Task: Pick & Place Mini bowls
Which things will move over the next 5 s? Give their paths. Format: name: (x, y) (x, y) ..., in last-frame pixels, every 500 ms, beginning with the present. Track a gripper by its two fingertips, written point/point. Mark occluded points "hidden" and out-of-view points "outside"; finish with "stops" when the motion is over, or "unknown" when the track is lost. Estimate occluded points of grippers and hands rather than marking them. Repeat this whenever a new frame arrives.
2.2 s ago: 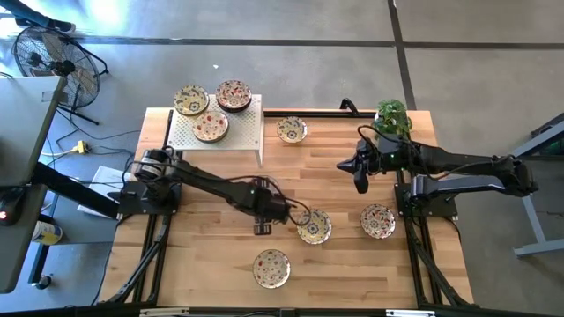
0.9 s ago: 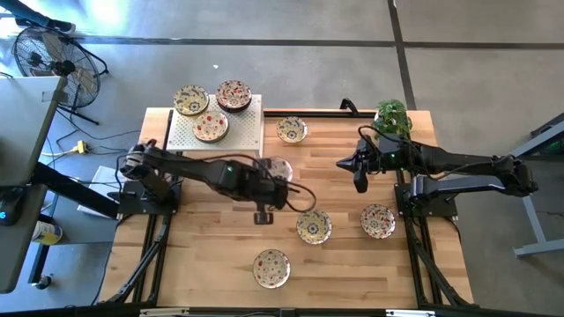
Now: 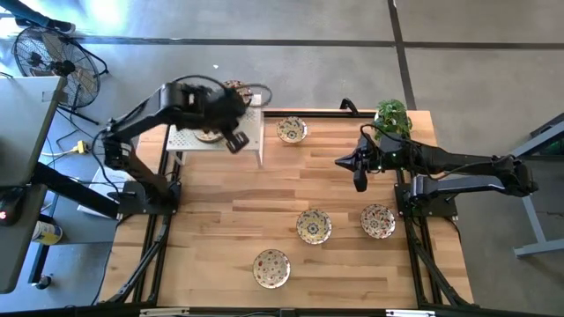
robot's left gripper: (238, 123)/(238, 123) (213, 134)/(214, 134) (217, 129)/(217, 129) (221, 130)/(222, 130) (220, 135)/(220, 136) (218, 125)/(224, 132) (249, 142)/(250, 143) (259, 183)/(259, 183) (250, 201)/(250, 201) (244, 210)/(244, 210) (243, 200)/(243, 200)
robot's right gripper: (335, 163)/(335, 163) (334, 159)/(334, 159) (334, 156)/(334, 156) (334, 156)/(334, 156) (334, 155)/(334, 155) (334, 155)/(334, 155) (334, 155)/(334, 155) (336, 171)/(336, 170) (331, 208)/(334, 204) (321, 218)/(325, 214) (312, 215)/(313, 215)

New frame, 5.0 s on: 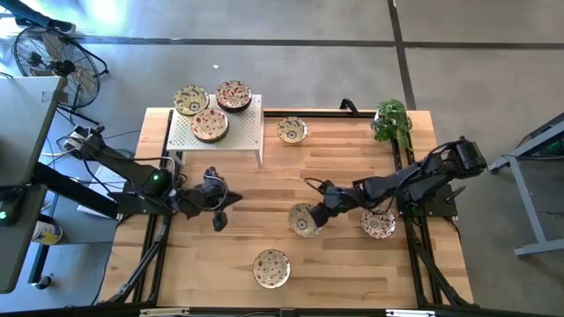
yellow and blue mini bowl: (305, 220) (279, 202) (264, 202) (265, 198) (264, 197) (265, 196) (265, 196) (265, 196) (265, 196) (264, 195) hidden
robot's left gripper: (243, 199)/(243, 199) (239, 195)/(239, 195) (238, 201)/(238, 201) (238, 203)/(238, 203) (239, 203)/(239, 203) (247, 207)/(247, 207) (260, 204)/(262, 210) (261, 208)/(262, 216) (261, 208)/(262, 216) (263, 206)/(263, 207) (274, 181)/(274, 182)
robot's right gripper: (311, 214)/(312, 214) (287, 198)/(288, 197) (276, 197)/(277, 197) (277, 193)/(279, 193) (273, 185)/(278, 181) (298, 183)/(299, 182) (325, 185)/(325, 185) (331, 189)/(331, 189) (332, 188)/(332, 188) (332, 185)/(332, 185) (331, 176)/(331, 176)

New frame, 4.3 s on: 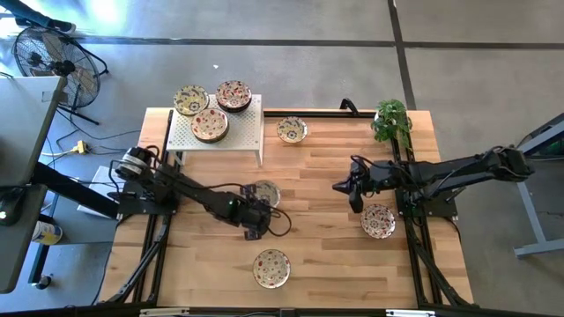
yellow and blue mini bowl: (264, 195) hidden hidden hidden hidden (188, 95) stops
robot's left gripper: (262, 207)/(262, 212) (271, 201)/(271, 202) (258, 158)/(258, 159) (234, 172)/(234, 172) (222, 124)/(222, 124) (194, 95)/(194, 95) (199, 99)/(199, 99) (200, 99)/(202, 100) (199, 101)/(202, 103) (199, 90)/(205, 93) (238, 104)/(238, 104)
robot's right gripper: (332, 188)/(332, 188) (331, 179)/(331, 179) (330, 172)/(330, 172) (330, 171)/(330, 171) (330, 168)/(330, 168) stops

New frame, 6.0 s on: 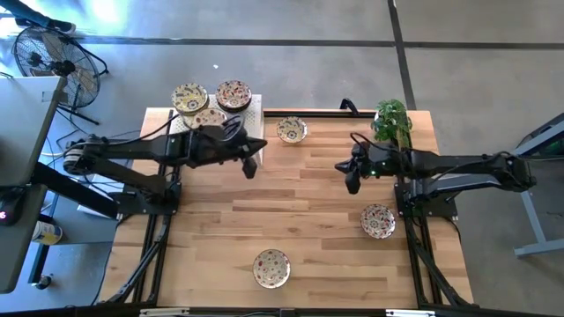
dark red speckled mini bowl: (378, 221) (378, 221) (378, 221) (378, 221) (378, 221) (378, 221) (377, 220) (369, 220) (349, 213) (328, 204) (308, 203)
robot's left gripper: (267, 142)/(267, 142) (253, 146)/(253, 146) (252, 147)/(252, 147) (252, 147)/(252, 147) (252, 147)/(252, 147) stops
robot's right gripper: (334, 167)/(335, 166) (358, 182)/(360, 178) (376, 196)/(380, 187) (372, 204)/(374, 194) (373, 209)/(375, 199) (371, 211)/(374, 202) (371, 209)/(372, 206) (370, 210)/(371, 209) (359, 206)/(359, 206) (334, 198)/(334, 198) (316, 200)/(317, 199)

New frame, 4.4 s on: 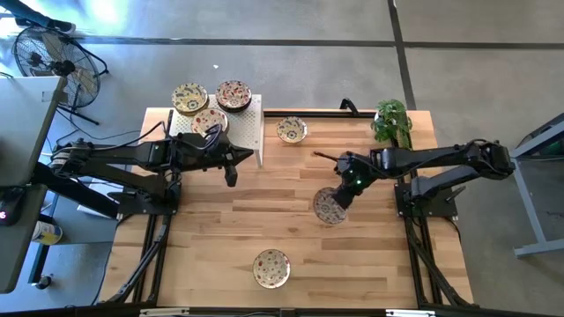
dark red speckled mini bowl: (330, 205) (311, 203) (302, 200) (293, 198) stops
robot's left gripper: (254, 152)/(254, 152) (254, 152)/(254, 152) (254, 153)/(254, 153) (254, 153)/(254, 153) (255, 154)/(255, 154) (256, 156)/(256, 156) (256, 156)/(256, 156) (255, 156)/(255, 156) (259, 158)/(259, 158) (267, 171)/(267, 171) (273, 188)/(275, 189)
robot's right gripper: (337, 199)/(337, 199) (317, 199)/(318, 199) (310, 197)/(311, 197) (300, 195)/(301, 195) (300, 193)/(301, 193) (302, 193)/(303, 193) (302, 194)/(305, 193) (300, 194)/(304, 193) (298, 183)/(305, 179) (319, 178)/(319, 178) (334, 180)/(335, 180)

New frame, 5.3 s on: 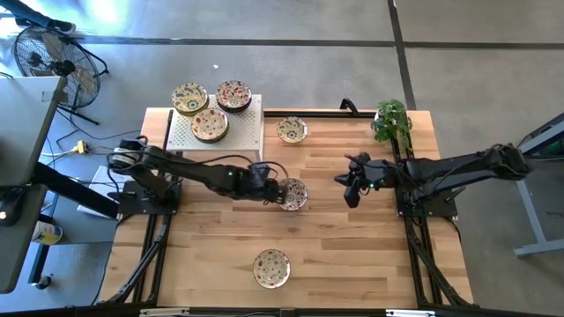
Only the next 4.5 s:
dark red speckled mini bowl: (291, 195) (291, 195) (293, 197) (298, 193) (282, 151) (252, 90) (238, 87) stops
robot's left gripper: (270, 188)/(278, 190) (272, 196)/(281, 196) (279, 200)/(281, 200) (284, 195)/(284, 195) (278, 143)/(278, 143) (237, 89)/(237, 89) (221, 84)/(221, 84) (216, 86)/(216, 86) (219, 85)/(219, 85) (220, 86)/(221, 86)

